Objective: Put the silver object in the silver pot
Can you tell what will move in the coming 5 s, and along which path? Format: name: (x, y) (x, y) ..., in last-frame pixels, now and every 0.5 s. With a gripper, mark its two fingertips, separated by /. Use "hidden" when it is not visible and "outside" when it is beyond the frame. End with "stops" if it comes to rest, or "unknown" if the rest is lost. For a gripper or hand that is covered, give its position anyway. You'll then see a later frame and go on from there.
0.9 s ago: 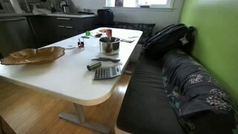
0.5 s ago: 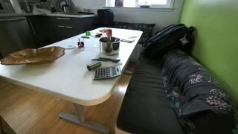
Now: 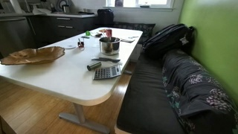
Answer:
gripper: outside outside outside (62, 4)/(57, 8) (73, 10)/(64, 11) (78, 40)/(69, 33) (86, 40)/(77, 33) (97, 58)/(89, 46) (99, 60)/(91, 49) (100, 68)/(92, 62) (101, 67)/(96, 64)

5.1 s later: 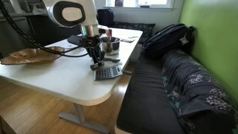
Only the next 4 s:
silver metal cylinder: (97, 66) (100, 64) (100, 64) (100, 64) (100, 64) (99, 63) (99, 47) (104, 39) (108, 40)
gray calculator: (108, 73) (108, 73) (108, 73) (108, 73) (108, 71) (110, 69) stops
gripper: (100, 66)/(96, 64) (104, 51)/(104, 51) (103, 52)/(99, 51) (104, 62)/(97, 57) (104, 68)/(98, 64) (102, 65)/(98, 63) (101, 49)/(97, 48) (104, 43)/(100, 42) (112, 34)/(109, 33)

